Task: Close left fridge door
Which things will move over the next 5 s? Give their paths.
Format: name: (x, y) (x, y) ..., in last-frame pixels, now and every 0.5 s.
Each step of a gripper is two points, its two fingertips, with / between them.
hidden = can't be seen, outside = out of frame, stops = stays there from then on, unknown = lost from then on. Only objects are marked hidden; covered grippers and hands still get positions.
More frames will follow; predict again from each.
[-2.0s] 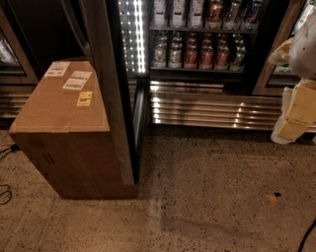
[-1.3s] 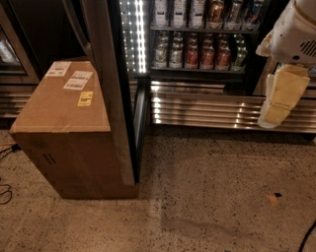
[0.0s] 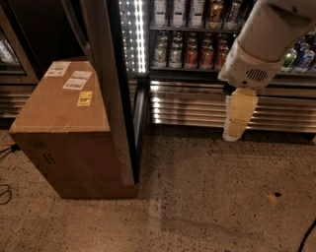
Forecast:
steel-framed glass fridge door: (120, 69) (120, 69) (120, 69) (120, 69) (120, 69) (164, 65) (207, 68) (251, 76) (260, 82) (267, 86) (268, 86)
robot gripper: (232, 139)/(228, 137) (225, 148)/(222, 146) (215, 153)/(212, 150) (195, 164)/(193, 161) (184, 172)/(182, 168) (184, 172)/(182, 168) (183, 172)/(182, 168) (183, 172)/(182, 168) (184, 173)/(182, 169) (182, 162)/(181, 159) (179, 131)/(177, 128)

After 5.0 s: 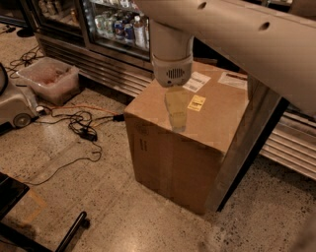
steel-framed glass fridge door: (268, 86) (267, 86) (264, 84) (236, 79) (233, 83) (228, 83) (211, 78) (184, 73) (150, 69) (127, 68) (127, 71)
robot gripper: (179, 131)/(177, 128) (171, 110)/(170, 108) (167, 104)/(166, 102) (167, 104)/(166, 102) (166, 102)/(165, 102) (165, 97)/(165, 99) (163, 90)/(162, 90) (161, 85)/(161, 83) stops

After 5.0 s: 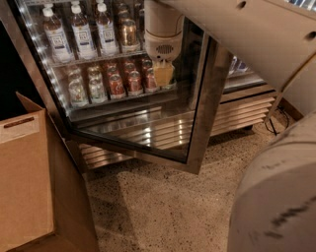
steel-framed glass fridge door: (127, 71) (121, 71) (115, 75) (110, 80) (106, 83) (102, 86) (99, 89) stops
robot gripper: (163, 85)/(162, 83) (163, 85)/(163, 83) (163, 85)/(163, 83) (163, 86)/(162, 84) (163, 87)/(162, 85) (164, 89)/(163, 86) (164, 91)/(163, 88) (166, 100)/(164, 97) (168, 109)/(164, 106) (169, 135)/(163, 131) (170, 147)/(165, 142)

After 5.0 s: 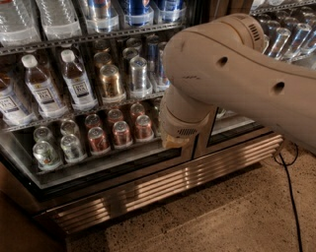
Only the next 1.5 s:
robot gripper: (170, 147)/(165, 142) (182, 143)/(178, 138) (192, 138)/(189, 133) (188, 139)/(185, 133)

